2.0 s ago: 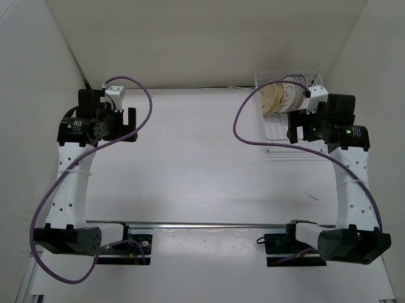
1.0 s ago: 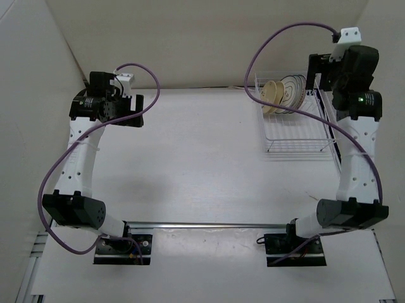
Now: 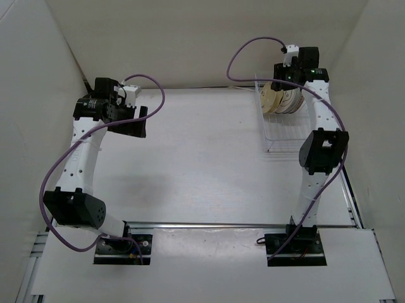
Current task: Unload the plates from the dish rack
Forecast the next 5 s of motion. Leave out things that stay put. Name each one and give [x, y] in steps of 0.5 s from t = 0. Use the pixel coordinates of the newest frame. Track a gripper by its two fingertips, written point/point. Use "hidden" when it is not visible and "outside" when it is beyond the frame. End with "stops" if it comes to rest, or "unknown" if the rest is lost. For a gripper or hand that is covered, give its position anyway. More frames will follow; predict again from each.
beige plate with small floral motifs: [268, 97] [268, 97] [268, 97] [268, 97] [267, 96] [262, 89] [242, 101] [223, 128] [206, 140] [196, 127] [185, 127]
robot's left gripper: [124, 131]/[145, 135] [125, 132]/[146, 136] [126, 133]/[146, 137] [126, 134]/[146, 138] [126, 133]/[146, 137] [123, 130]/[144, 134] [117, 121]/[140, 125] [152, 122]/[165, 127] [161, 131]/[170, 133] [165, 128]/[173, 128] [170, 126]/[175, 125]
robot's right gripper: [272, 87]/[280, 86] [271, 92]/[280, 91] [270, 95]/[278, 94] [274, 93]/[275, 92] [273, 92]/[274, 92] [281, 77]/[281, 77] [268, 80]/[268, 80] [230, 128]/[230, 128] [218, 129]/[218, 129] [208, 116]/[208, 116] [197, 117]/[197, 117]

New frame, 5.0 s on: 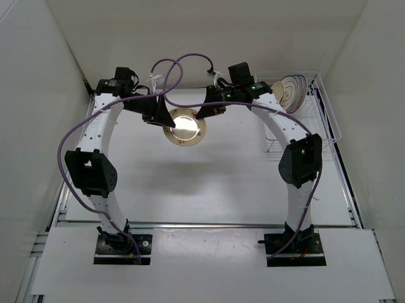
beige plate with small floral motifs: [185, 127] [182, 127] [155, 104] [139, 107] [131, 115] [130, 118] stops
robot's left gripper: [170, 126]/[175, 125] [170, 124]/[171, 124] [145, 108]/[145, 108] [128, 111]/[129, 110] [122, 120]/[122, 120] [119, 126]/[123, 118] [115, 130]/[123, 119] [100, 123]/[113, 113] [119, 111]/[137, 107] [121, 118]/[138, 116] [121, 121]/[138, 119]
robot's right gripper: [197, 117]/[197, 117] [196, 116]/[198, 116] [226, 116]/[243, 113] [275, 146]/[294, 137] [287, 156]/[307, 147] [284, 150]/[304, 141] [280, 124]/[300, 115] [274, 92]/[296, 88] [280, 94]/[296, 93] [279, 91]/[291, 90] [278, 93]/[288, 93]

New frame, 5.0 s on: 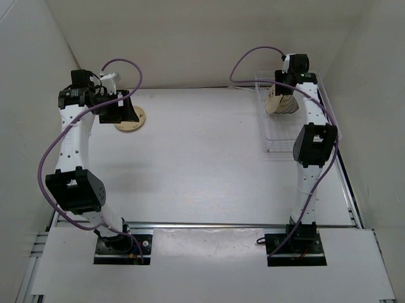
beige plate with dark patch: [275, 97] [273, 97] [275, 95] [273, 80] [238, 94] [207, 126] [191, 131] [186, 127] [183, 124] [160, 104] [140, 101]
robot's left gripper: [121, 121]/[138, 119] [120, 124]/[138, 122] [121, 124]/[138, 122] [124, 122]/[141, 120] [128, 113]/[143, 110] [154, 113]/[167, 111] [163, 115]/[174, 114] [168, 118]/[176, 118] [175, 121]/[176, 121] [155, 98]/[156, 98] [131, 103]/[131, 102]
robot's right gripper: [278, 93]/[288, 93] [283, 95]/[283, 95] [285, 93]/[285, 93] [288, 78]/[288, 78] [252, 89]/[253, 89] [217, 123]/[217, 123] [201, 128]/[201, 128] [197, 122]/[197, 122] [195, 120]/[196, 121] [240, 110]/[252, 110] [281, 140]/[301, 139]

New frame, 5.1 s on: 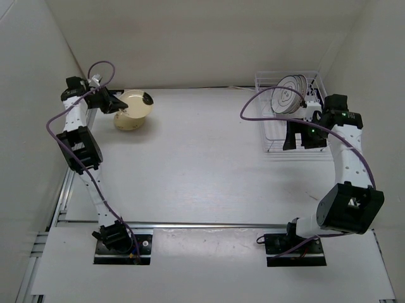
beige plate with dark patch: [135, 104] [130, 117] [129, 117] [127, 118] [124, 119] stops
robot's left gripper: [127, 107]/[128, 106] [122, 121]/[123, 120] [120, 122]/[120, 121] [116, 124]/[118, 121] [112, 125]/[120, 117] [106, 122]/[117, 113] [98, 122]/[111, 114] [126, 86]/[144, 85] [150, 101]/[167, 103] [154, 103]/[170, 106] [155, 105]/[171, 108]
robot's right gripper: [284, 148]/[304, 147] [287, 152]/[307, 150] [287, 154]/[307, 152] [286, 154]/[306, 152] [281, 160]/[300, 159] [279, 161]/[297, 161] [291, 118]/[313, 117] [301, 79]/[323, 78] [295, 90]/[301, 90] [293, 90]/[298, 90] [291, 90]/[297, 90]

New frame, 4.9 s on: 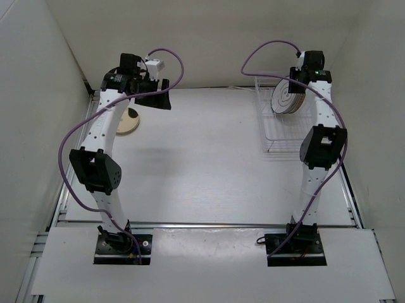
white plate with dark rim: [284, 95] [284, 95] [284, 95] [284, 93] [291, 82] [282, 71] [225, 112] [211, 122] [210, 121] [210, 119] [209, 116]
robot's left gripper: [154, 104]/[171, 107] [156, 107]/[172, 110] [156, 107]/[172, 110] [155, 109]/[171, 112] [155, 109]/[172, 112] [162, 83]/[178, 87] [181, 101]/[190, 104] [185, 109]/[193, 110] [186, 113]/[194, 113] [192, 116]/[193, 116] [194, 110]/[194, 109]
robot's right gripper: [290, 91]/[296, 91] [292, 90]/[298, 90] [292, 90]/[299, 90] [294, 93]/[294, 93] [299, 86]/[299, 86] [298, 70]/[298, 70] [235, 113]/[235, 113] [224, 118]/[224, 118] [222, 117]/[222, 117] [220, 120]/[220, 120] [260, 109]/[268, 110]

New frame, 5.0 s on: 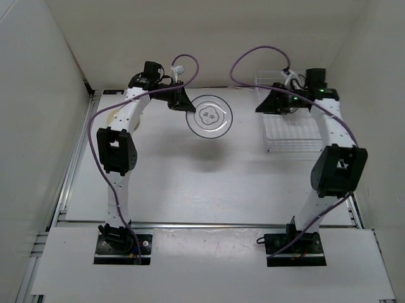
white plate with dark rim: [209, 116] [198, 118] [191, 118] stops
white plate with dark rim: [290, 95] [290, 95] [290, 95] [290, 95] [290, 95] [290, 95] [290, 95] [290, 95] [289, 94] [295, 76] [258, 100]
robot's left gripper: [194, 110]/[195, 110] [178, 114]/[179, 113] [177, 119]/[178, 118] [166, 118]/[175, 113] [159, 103]/[174, 102] [169, 98]/[186, 103] [168, 102]/[185, 107] [171, 103]/[187, 109] [169, 104]/[186, 109] [169, 104]/[186, 109] [179, 103]/[194, 109]
robot's right gripper: [255, 110]/[262, 112] [305, 127]/[317, 129] [304, 133]/[316, 135] [305, 130]/[318, 133] [319, 100]/[336, 102] [301, 90]/[308, 90] [300, 90]/[304, 90] [299, 93]/[303, 93] [299, 92]/[299, 92] [308, 76]/[308, 76] [280, 93]/[280, 93]

